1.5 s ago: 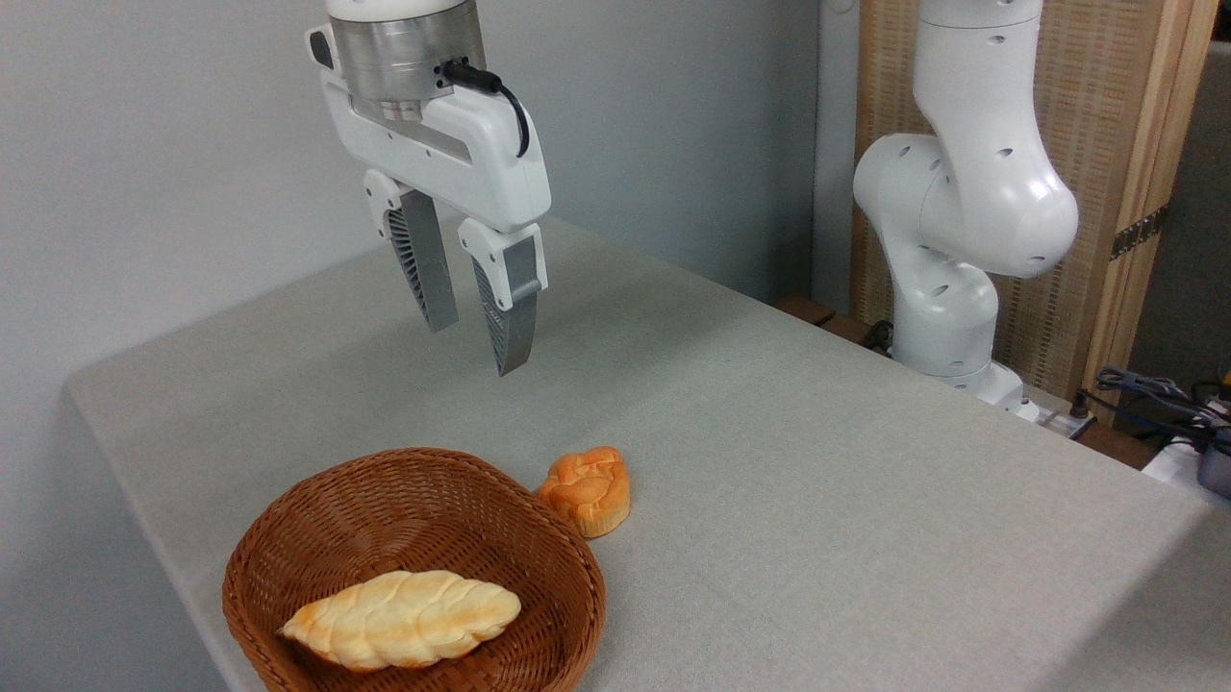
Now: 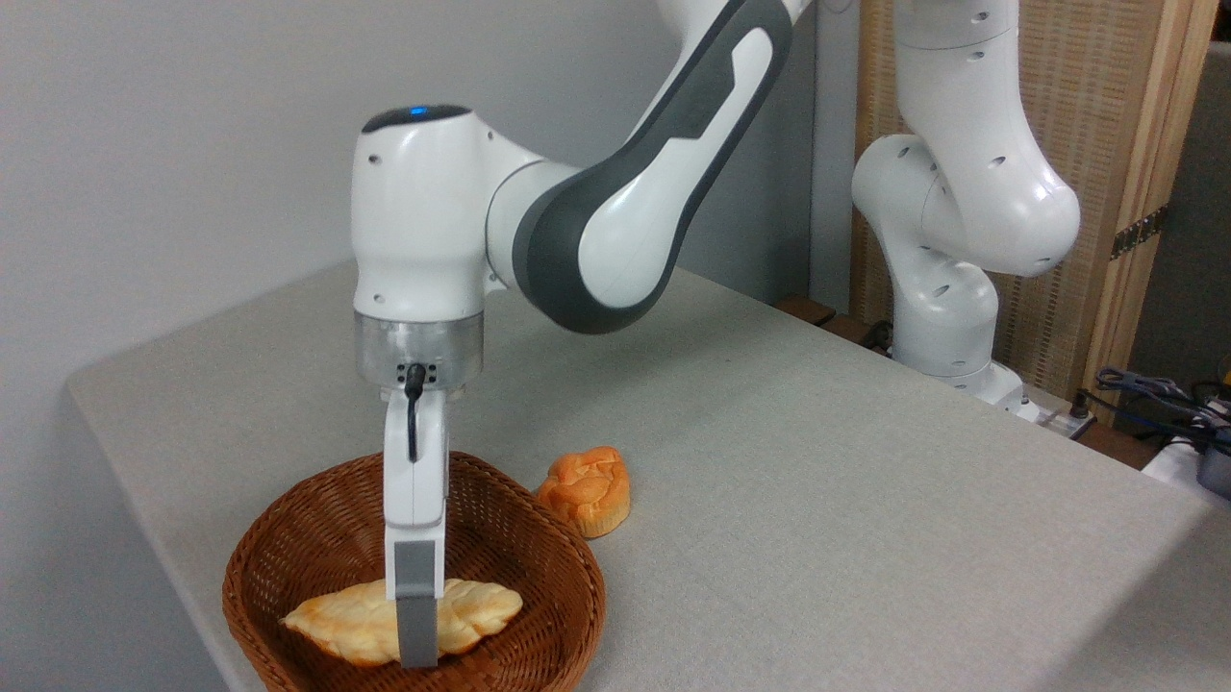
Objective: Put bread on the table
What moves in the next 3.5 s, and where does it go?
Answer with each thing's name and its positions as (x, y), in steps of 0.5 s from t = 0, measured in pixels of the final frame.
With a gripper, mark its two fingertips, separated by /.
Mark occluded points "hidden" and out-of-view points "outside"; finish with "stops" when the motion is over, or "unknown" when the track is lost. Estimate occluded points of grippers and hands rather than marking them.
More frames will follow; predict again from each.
long braided bread loaf: (402, 621) (399, 613) (396, 605) (435, 502) (589, 399) (707, 393) (713, 419) (717, 434)
robot gripper: (417, 665)/(419, 604) (413, 647)/(414, 602) (408, 629)/(410, 600) (453, 514)/(447, 489) (610, 409)/(589, 386) (687, 384)/(654, 356) (590, 354)/(537, 314) (533, 336)/(467, 288)

